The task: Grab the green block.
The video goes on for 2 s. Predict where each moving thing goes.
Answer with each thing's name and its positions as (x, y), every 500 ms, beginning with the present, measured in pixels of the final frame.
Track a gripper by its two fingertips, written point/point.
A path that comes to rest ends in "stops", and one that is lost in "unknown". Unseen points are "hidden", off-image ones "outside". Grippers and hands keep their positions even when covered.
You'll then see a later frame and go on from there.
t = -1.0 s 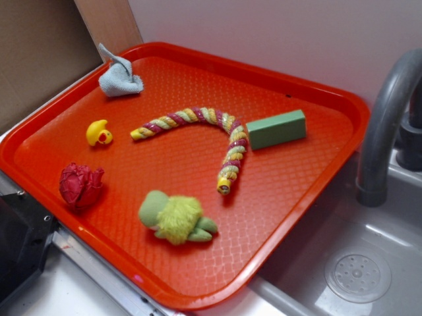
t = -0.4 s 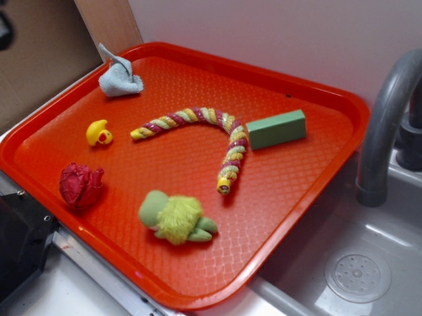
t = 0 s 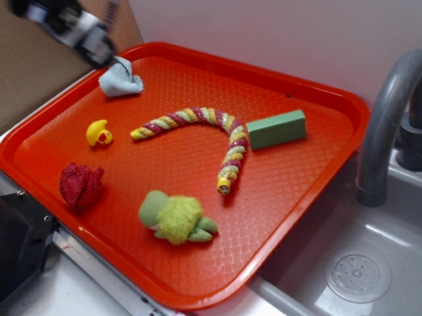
green block: (276, 130) (276, 130) (276, 130) (260, 123) (244, 115)
multicolored twisted rope: (206, 136) (206, 136) (206, 136) (199, 136) (191, 137)
robot's right gripper: (44, 23)/(74, 35) (184, 57)/(209, 79) (247, 81)/(274, 105) (277, 116)/(300, 144) (277, 123)/(289, 139)

